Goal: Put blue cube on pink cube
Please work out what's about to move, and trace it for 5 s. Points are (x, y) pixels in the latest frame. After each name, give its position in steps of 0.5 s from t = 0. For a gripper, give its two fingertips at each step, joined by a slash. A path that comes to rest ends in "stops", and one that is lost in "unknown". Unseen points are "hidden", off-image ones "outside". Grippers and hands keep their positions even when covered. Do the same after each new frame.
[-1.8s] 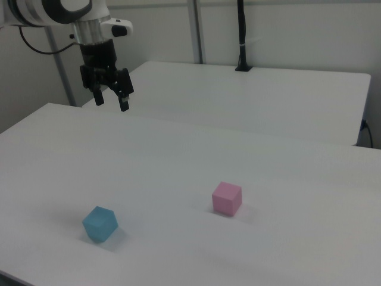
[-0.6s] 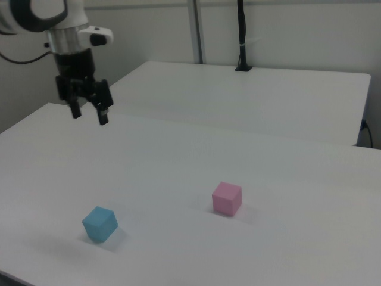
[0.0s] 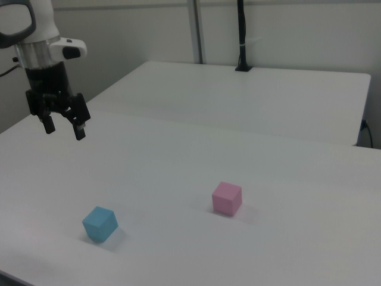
blue cube: (100, 224) (100, 224) (100, 224) (100, 224) (100, 224) (100, 224) (100, 220) (97, 187) (105, 162) (133, 150) (161, 138)
gripper: (82, 138)/(54, 133) (82, 143)/(54, 137) (97, 185)/(71, 179) (108, 214)/(82, 208) (110, 220)/(85, 214) (112, 228)/(89, 222) (109, 228)/(94, 224) (109, 207)/(93, 204) (101, 152)/(85, 150) (115, 133)/(99, 131) (170, 134)/(154, 131)

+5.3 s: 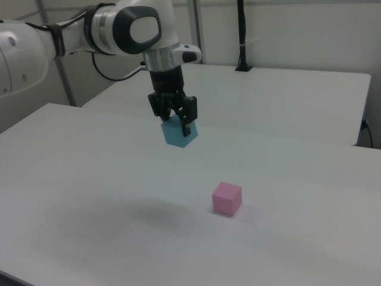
blue cube: (180, 130) (193, 141) (206, 152) (214, 165) (218, 174) (222, 177) (225, 179) (227, 180) stops
gripper: (187, 135)/(171, 132) (203, 142)/(185, 140) (215, 150)/(197, 147) (225, 174)/(208, 170) (229, 178)/(211, 174) (231, 182)/(214, 178) (233, 186)/(215, 181) (236, 185)/(219, 181) (237, 186)/(219, 182) (240, 188)/(214, 182) (239, 182)/(211, 175)

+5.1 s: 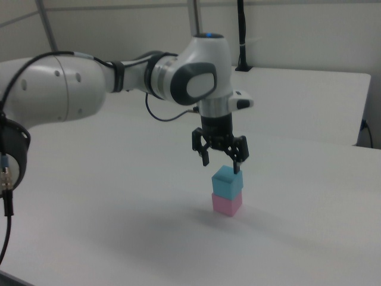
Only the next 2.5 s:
gripper: (237, 174)/(209, 167) (208, 136)/(183, 129) (139, 109)/(118, 103) (125, 104)/(102, 101) (125, 106)/(101, 103) (128, 106)/(103, 103)

